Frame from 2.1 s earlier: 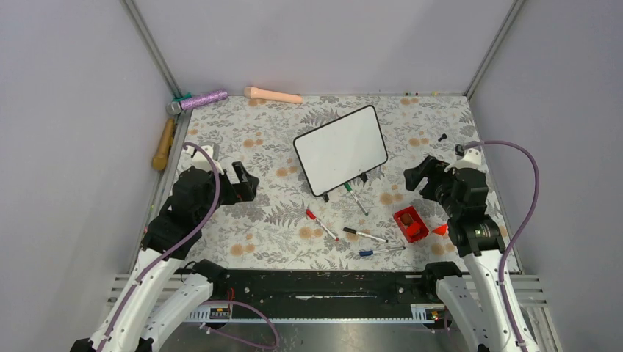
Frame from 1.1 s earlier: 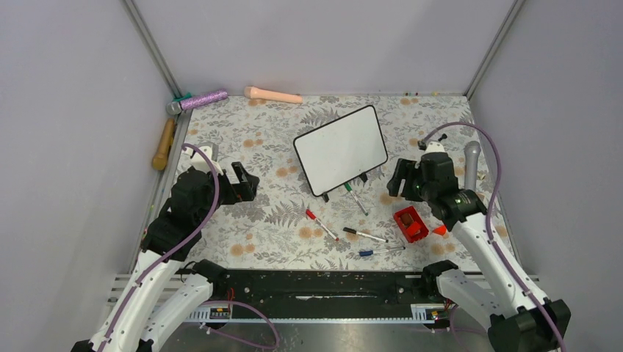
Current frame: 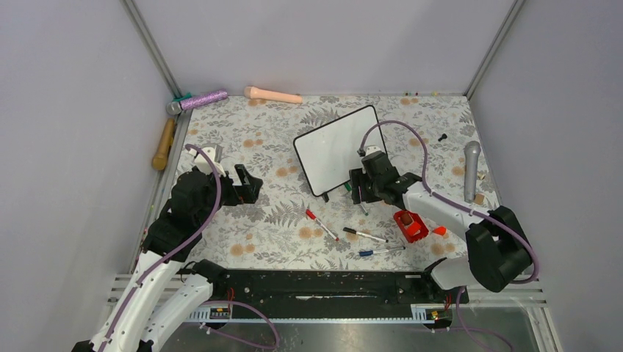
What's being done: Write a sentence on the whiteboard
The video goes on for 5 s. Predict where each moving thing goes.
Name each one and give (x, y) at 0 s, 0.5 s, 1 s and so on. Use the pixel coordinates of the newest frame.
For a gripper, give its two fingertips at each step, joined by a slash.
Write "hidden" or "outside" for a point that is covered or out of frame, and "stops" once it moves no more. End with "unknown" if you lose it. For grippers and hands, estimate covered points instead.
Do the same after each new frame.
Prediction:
green marker with white barrel: (357, 200) hidden hidden (341, 207) (325, 205) (322, 203) (320, 198) (317, 172) (314, 167) (311, 162) (311, 161)
green marker cap: (348, 188) hidden hidden (332, 195) (312, 190) (308, 188) (306, 184) (299, 161) (296, 156) (292, 150) (293, 150)
robot's left gripper: (233, 180)/(261, 180) (234, 180)/(261, 180) (242, 181)/(268, 183) (288, 193)/(299, 188) (303, 189)/(309, 184) (307, 186)/(308, 185) (305, 180)/(305, 179) (299, 158)/(299, 157) (297, 155)/(297, 154) (291, 147)/(290, 146) (292, 147)/(292, 146)
robot's right gripper: (353, 197)/(370, 193) (359, 206)/(371, 204) (364, 208)/(364, 208) (348, 220)/(348, 220) (331, 212)/(331, 212) (326, 209)/(326, 209) (317, 196)/(331, 190) (310, 163)/(321, 162) (303, 162)/(312, 160) (304, 161)/(310, 160) (303, 160)/(306, 159)

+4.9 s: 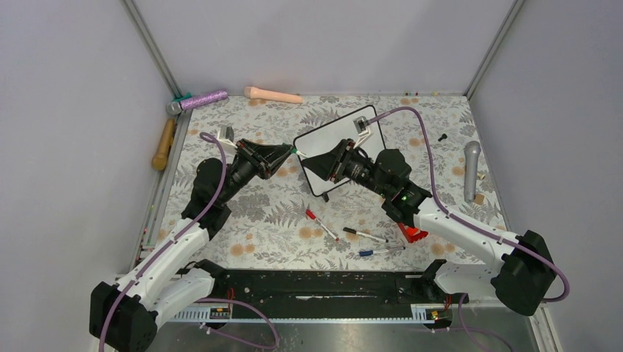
green marker cap: (293, 150) (293, 150) (293, 149) hidden hidden hidden hidden hidden (303, 210) stops
robot's left gripper: (292, 147)/(292, 146) (292, 147)/(292, 146) (292, 146)/(292, 145) (266, 145)/(265, 144) (290, 194)/(291, 193) (287, 215)/(288, 214) (288, 217)/(291, 216) (287, 216)/(305, 213) (279, 201)/(299, 204) (270, 203)/(291, 207) (273, 201)/(294, 205)
robot's right gripper: (302, 160)/(306, 159) (304, 157)/(309, 155) (305, 158)/(306, 157) (336, 183)/(337, 183) (357, 192)/(358, 192) (362, 190)/(363, 189) (364, 196)/(366, 196) (364, 195)/(366, 195) (356, 210)/(358, 210) (358, 204)/(359, 204) (369, 176)/(371, 176)

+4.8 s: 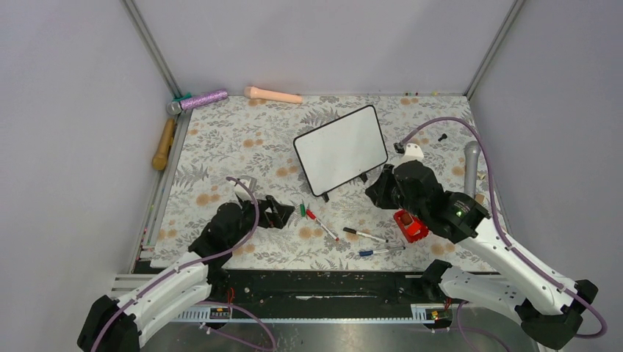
green marker with white barrel: hidden (366, 161) (367, 166) (367, 170) hidden hidden hidden hidden hidden (384, 129) (368, 111)
robot's left gripper: (272, 202)/(293, 207) (277, 195)/(298, 198) (292, 176)/(307, 177) (299, 164)/(309, 164) (301, 164)/(308, 165) (304, 163)/(305, 163) (302, 162)/(303, 162) (302, 161)/(303, 161) (303, 164)/(308, 165) (293, 173)/(303, 174) (289, 189)/(300, 189)
robot's right gripper: (368, 190)/(369, 190) (362, 160)/(364, 159) (361, 171)/(363, 170) (369, 167)/(370, 166) (396, 125)/(398, 126) (387, 115)/(388, 116) (383, 140)/(384, 140) (389, 143)/(390, 144) (394, 151)/(396, 151) (402, 139)/(403, 140) (363, 101)/(364, 101)

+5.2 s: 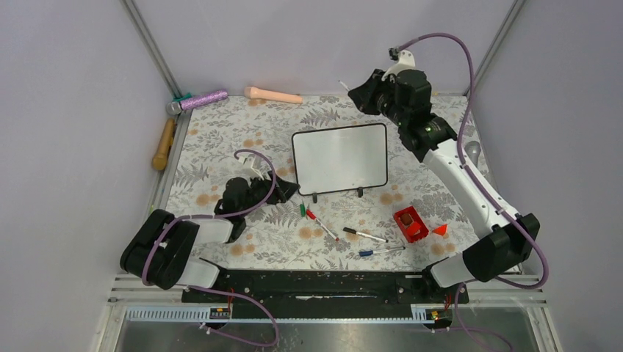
green marker with white barrel: (354, 93) (337, 135) (324, 139) (318, 146) (317, 147) (317, 147) (316, 147) (315, 148) hidden hidden hidden
robot's right gripper: (351, 93)/(352, 93) (330, 132)/(332, 132) (321, 139)/(323, 138) (311, 144)/(312, 143) (310, 146)/(312, 145) stops

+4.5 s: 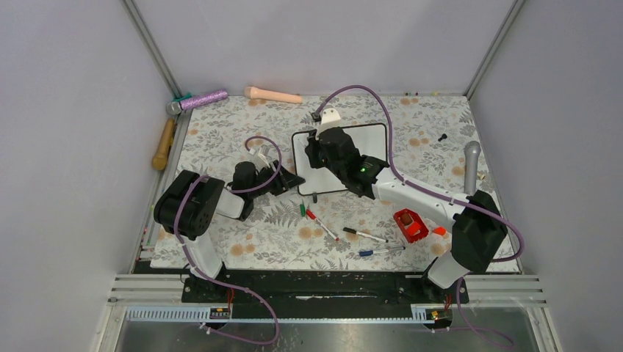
robot's left gripper: (299, 182)/(304, 179) (298, 181)/(302, 179) (299, 179)/(302, 178) (294, 171)/(301, 171) (294, 160)/(302, 157) (290, 144)/(301, 143) (286, 144)/(296, 143) (280, 140)/(291, 138) (280, 166)/(290, 164) (286, 168)/(297, 169) (293, 171)/(302, 171)

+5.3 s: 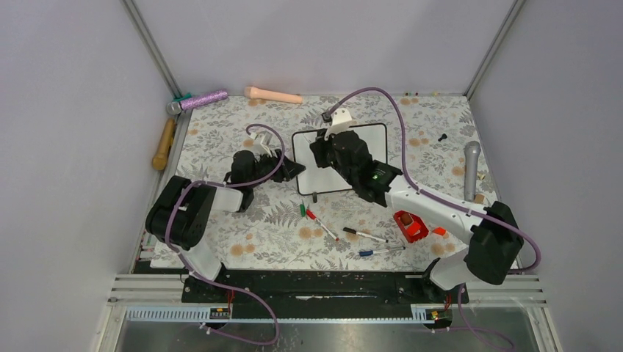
robot's right gripper: (312, 145)/(314, 144) (307, 147)/(309, 146) (308, 150)/(310, 149) (309, 146)/(311, 145) (309, 147)/(310, 146) (308, 145)/(309, 144) (308, 144)/(310, 144) (309, 146)/(310, 145) (308, 150)/(310, 150) (307, 154)/(309, 154) (312, 158)/(314, 158)

